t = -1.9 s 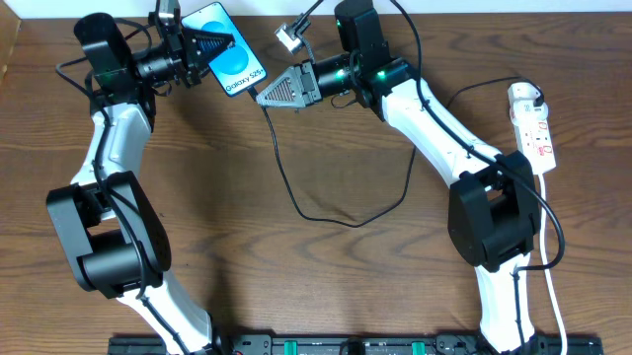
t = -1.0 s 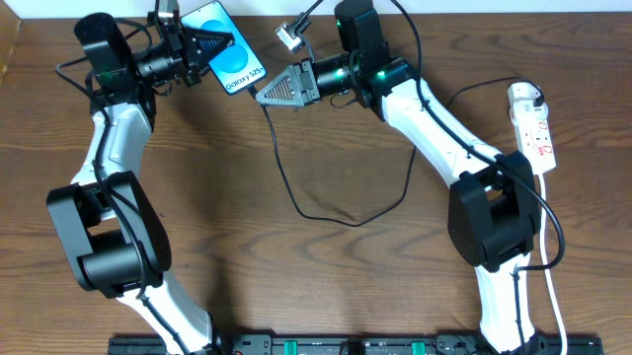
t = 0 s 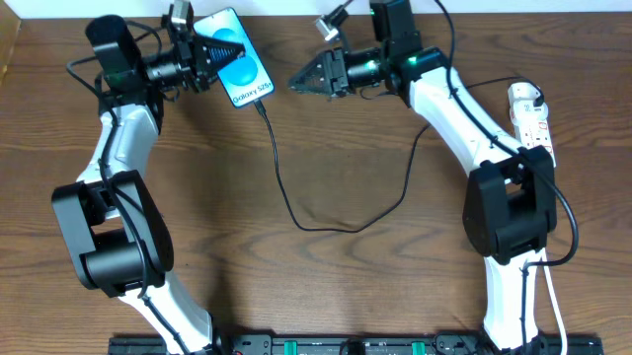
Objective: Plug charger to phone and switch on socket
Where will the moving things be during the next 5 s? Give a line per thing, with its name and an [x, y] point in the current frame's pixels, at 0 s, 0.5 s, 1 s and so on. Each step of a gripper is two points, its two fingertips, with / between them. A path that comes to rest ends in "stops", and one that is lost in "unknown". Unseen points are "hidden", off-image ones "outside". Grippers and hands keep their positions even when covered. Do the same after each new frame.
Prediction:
blue-screen Galaxy smartphone: [234, 57] [251, 83] [269, 97] [275, 116] [277, 137] [275, 152] [275, 157] [275, 158] [274, 160] stops
black charging cable: [392, 208] [404, 209] [414, 212] [423, 220] [431, 226] [434, 228] stops
robot's left gripper: [245, 55]/[245, 55] [253, 81]/[253, 80] [282, 91]/[282, 90] [283, 108]/[283, 107] [280, 132]/[280, 131] [274, 149]/[275, 148] [273, 154]/[273, 153] [272, 153]/[273, 152] [270, 156]/[275, 150] [270, 157]/[280, 145] [266, 162]/[280, 146]
robot's right gripper: [293, 83]/[299, 86] [314, 94]/[325, 97] [318, 98]/[330, 100] [320, 100]/[333, 102] stops

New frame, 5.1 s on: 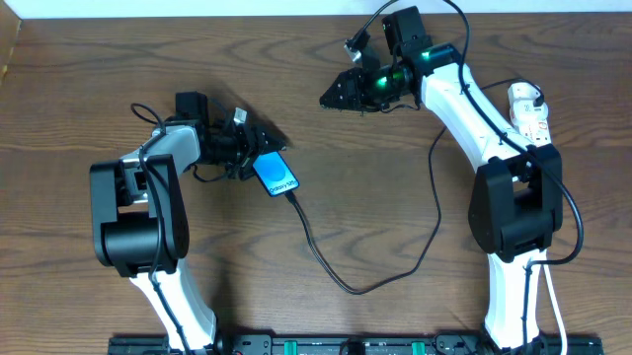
robot's left gripper: [265, 162]/[279, 147] [259, 165]/[277, 146] [252, 171]/[273, 150] [246, 180]/[269, 159] [229, 185]/[255, 165] [202, 154]/[233, 135] [188, 129]/[222, 110] stops
robot's right gripper: [323, 102]/[336, 104] [323, 102]/[336, 104] [323, 102]/[336, 103] [323, 102]/[336, 103] [324, 104]/[337, 106] [337, 104]/[350, 105] [447, 59]/[447, 59] [564, 80]/[564, 80] [568, 111]/[568, 111] [558, 120]/[558, 120] [557, 115]/[557, 115]

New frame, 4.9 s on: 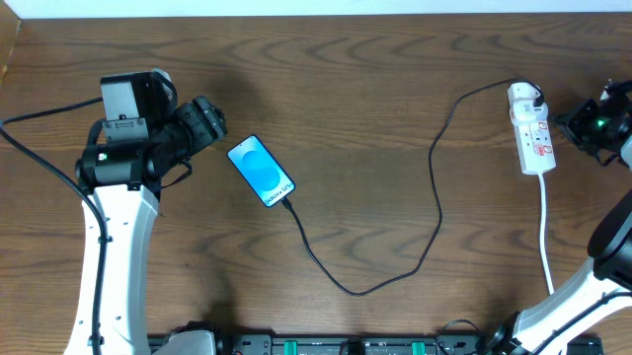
robot's right gripper: [558, 116]/[558, 116] [555, 116]/[555, 116] [548, 116]/[548, 116] [546, 119]/[546, 119] stops

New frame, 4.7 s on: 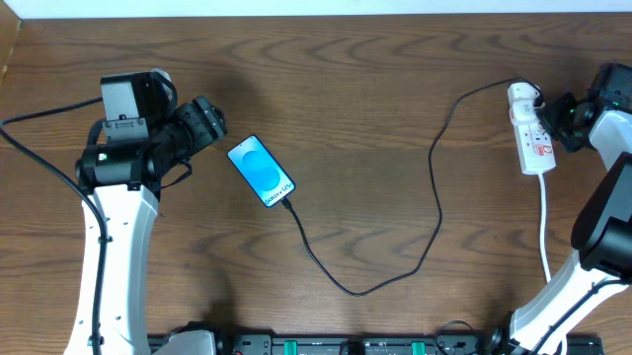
robot's right gripper: [543, 121]/[543, 121] [543, 120]/[543, 120] [544, 118]/[544, 118] [544, 117]/[544, 117] [544, 117]/[544, 117] [542, 119]/[542, 119] [541, 120]/[541, 120] [544, 116]/[544, 116] [544, 116]/[544, 116] [542, 119]/[542, 119] [494, 125]/[494, 125]

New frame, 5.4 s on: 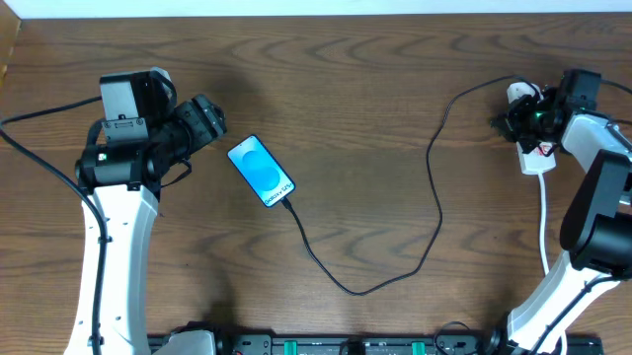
robot's right gripper: [491, 120]/[491, 120] [538, 106]/[538, 106] [572, 101]/[572, 101] [569, 106]/[569, 106] [540, 107]/[543, 108] [497, 149]/[557, 152] [505, 138]/[569, 134] [499, 159]/[565, 152] [477, 195]/[535, 191] stops

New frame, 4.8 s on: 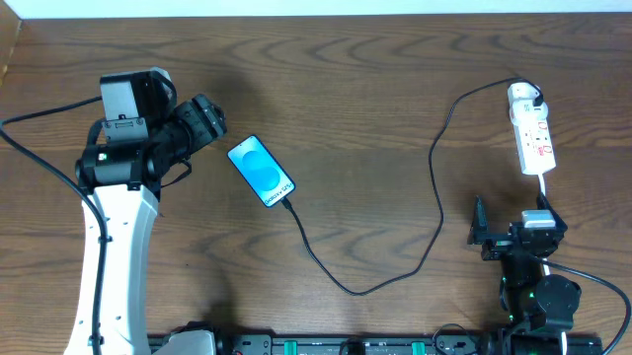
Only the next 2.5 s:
robot's left gripper: [187, 127]/[222, 109] [186, 134]/[221, 115] [152, 149]/[198, 141] [179, 187]/[224, 190] [183, 197]/[227, 200] [183, 197]/[227, 200]

